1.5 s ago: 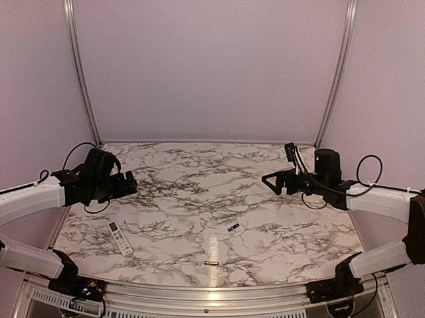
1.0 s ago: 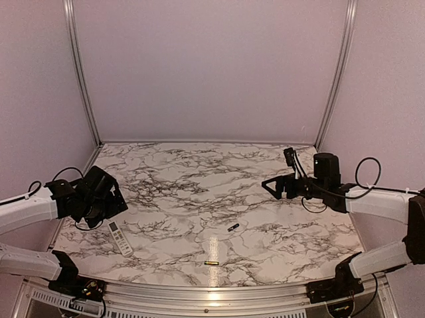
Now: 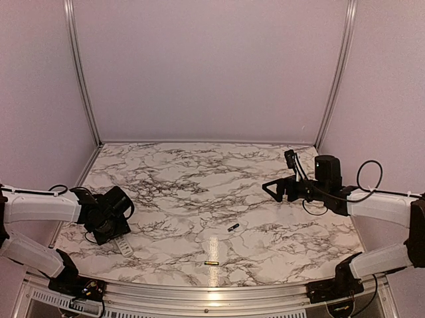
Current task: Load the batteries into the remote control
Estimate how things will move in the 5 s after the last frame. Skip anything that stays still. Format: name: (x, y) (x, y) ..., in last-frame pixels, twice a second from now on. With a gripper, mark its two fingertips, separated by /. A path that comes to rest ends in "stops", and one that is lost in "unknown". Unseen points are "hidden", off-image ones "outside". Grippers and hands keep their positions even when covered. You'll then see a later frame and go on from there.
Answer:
white remote control: (120, 238) (140, 229) (160, 219) (178, 213) (185, 241) (185, 248) (185, 253) (185, 259) (191, 247) (198, 230) (202, 219)
robot's left gripper: (107, 237)/(125, 229) (118, 237)/(129, 234) (155, 212)/(163, 211) (183, 207)/(185, 209) (193, 237)/(191, 239) (198, 257)/(195, 260) (198, 260)/(194, 262) (198, 262)/(191, 265) (187, 210)/(183, 223) (168, 201)/(177, 218) (180, 215)/(183, 226)
robot's right gripper: (263, 187)/(277, 182) (262, 187)/(277, 182) (262, 185)/(274, 181) (250, 183)/(253, 168) (232, 225)/(226, 194) (215, 251)/(208, 224) (211, 259)/(205, 242) (208, 258)/(205, 249) (211, 237)/(210, 231) (225, 208)/(225, 204) (223, 212)/(222, 209)

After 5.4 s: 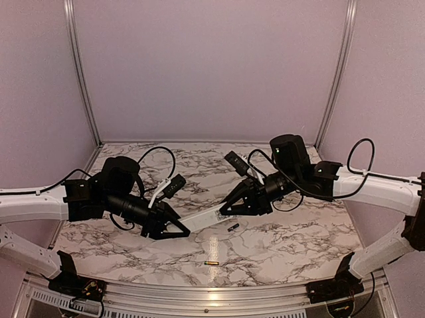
white remote control: (201, 219) (201, 207) (203, 185) (209, 187) (210, 187) (212, 188) (217, 187) (222, 183) (230, 182) (239, 184) (249, 186)
white battery cover: (185, 226) (186, 217) (189, 199) (197, 200) (198, 200) (200, 201) (201, 202) (198, 202) hidden hidden hidden
robot's left gripper: (187, 228)/(189, 234) (192, 222)/(193, 224) (199, 197)/(199, 198) (205, 201)/(206, 201) (206, 201)/(207, 202) (203, 197)/(207, 196) (203, 200)/(207, 200) (202, 200)/(206, 200) (201, 203)/(204, 202) (202, 207)/(202, 207) (183, 189)/(183, 189)
robot's right gripper: (221, 211)/(220, 208) (231, 196)/(227, 186) (228, 178)/(224, 173) (218, 176)/(216, 175) (217, 173)/(217, 173) (220, 175)/(220, 175) (224, 174)/(224, 175) (226, 173)/(226, 173) (230, 171)/(231, 172) (234, 173)/(235, 174) (255, 174)/(256, 175)

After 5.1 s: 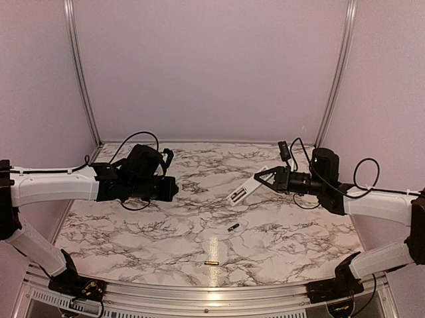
white remote control: (250, 186) (253, 189) (261, 191) (265, 195) (269, 199) (279, 200) (279, 201) (279, 201) (278, 202) (274, 206) (268, 213)
black battery: (233, 227) (233, 227) (233, 227) (233, 227) (233, 227) (233, 227) hidden hidden hidden hidden (164, 238)
robot's left gripper: (176, 190)/(177, 190) (161, 212)/(162, 213) (165, 204)/(178, 210) (188, 225)/(197, 236) (212, 219)/(220, 227) (227, 221)/(234, 228) (231, 226)/(234, 228) (199, 223)/(201, 224) (166, 232)/(168, 233) (162, 237)/(166, 239) (162, 237)/(166, 239)
robot's right gripper: (256, 176)/(257, 177) (257, 179)/(258, 180) (266, 181)/(267, 182) (270, 186)/(270, 186) (276, 187)/(277, 188) (283, 191)/(284, 192) (284, 191)/(285, 192) (284, 192)/(285, 193) (283, 192)/(283, 193) (281, 195)/(282, 196) (274, 202)/(275, 204)

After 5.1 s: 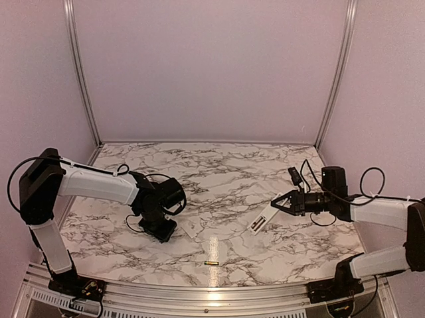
white remote control: (267, 214) (254, 211) (240, 209) (230, 207) (227, 206) (225, 203) (226, 202) (227, 203) (228, 206) (228, 208) (228, 210)
black battery: (164, 238) (164, 238) (164, 238) (164, 238) (164, 238) (164, 238) (164, 238) (164, 238) (164, 238) (164, 238) (168, 225)
robot's left gripper: (160, 236)/(167, 240) (157, 225)/(174, 235) (186, 199)/(207, 209) (209, 219)/(225, 229) (215, 217)/(225, 223) (218, 212)/(229, 215) (215, 212)/(232, 218) (167, 202)/(187, 207) (161, 229)/(170, 233) (161, 233)/(167, 236) (164, 235)/(166, 236)
robot's right gripper: (272, 203)/(273, 204) (260, 203)/(261, 204) (243, 198)/(244, 199) (232, 197)/(233, 198) (228, 198)/(230, 199) (226, 191)/(229, 194) (225, 194)/(226, 195) (228, 196)/(229, 197) (228, 199)/(229, 200) stops

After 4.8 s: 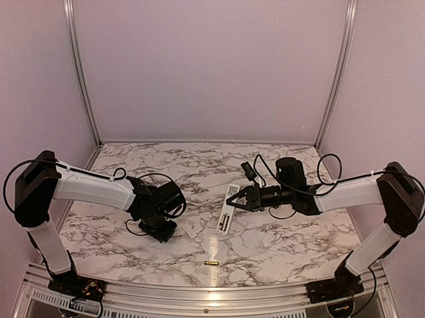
white remote control: (228, 209) (226, 211) (220, 213) (219, 213) (219, 213) (219, 213) (219, 213) (219, 213) (218, 215) (217, 218) (216, 220)
black battery: (164, 238) (173, 210) (201, 212) (213, 217) (216, 221) (215, 223) (214, 224) (214, 225) (214, 226) (214, 230) (212, 233)
robot's left gripper: (163, 236)/(165, 237) (171, 211)/(173, 211) (202, 209)/(204, 210) (214, 214)/(216, 216) (216, 215)/(218, 216) (213, 217)/(215, 218) (210, 217)/(215, 220) (202, 210)/(218, 218) (191, 201)/(200, 211) (197, 220)/(201, 230) (204, 223)/(207, 231)
robot's right gripper: (228, 201)/(229, 202) (225, 203)/(227, 205) (219, 205)/(221, 207) (218, 205)/(220, 207) (217, 204)/(219, 206) (217, 204)/(219, 206) (218, 205)/(220, 207) (218, 205)/(220, 207) (218, 206)/(219, 208) (217, 210)/(218, 211) (213, 212)/(215, 213)

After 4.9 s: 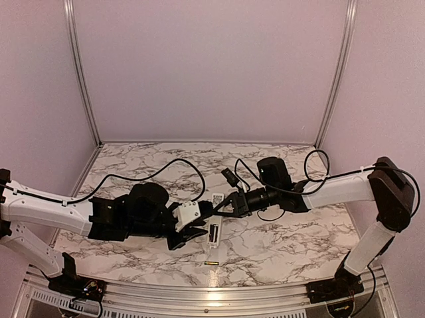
black battery: (212, 233) (211, 234) (209, 238) (210, 240) stops
robot's left gripper: (204, 224)/(206, 232) (204, 222)/(206, 229) (203, 226)/(205, 233) (201, 228)/(202, 235) (204, 231)/(205, 239) (208, 231)/(209, 238) (208, 235)/(209, 239) (211, 238)/(211, 239) (203, 239)/(203, 243) (200, 227)/(202, 237) (207, 231)/(208, 239)
robot's right gripper: (213, 212)/(215, 213) (212, 213)/(213, 213) (209, 216)/(211, 217) (209, 219)/(211, 219) (208, 221)/(210, 221) (208, 222)/(210, 221) (208, 222)/(210, 221) (210, 224)/(211, 223) (208, 221)/(210, 220) stops

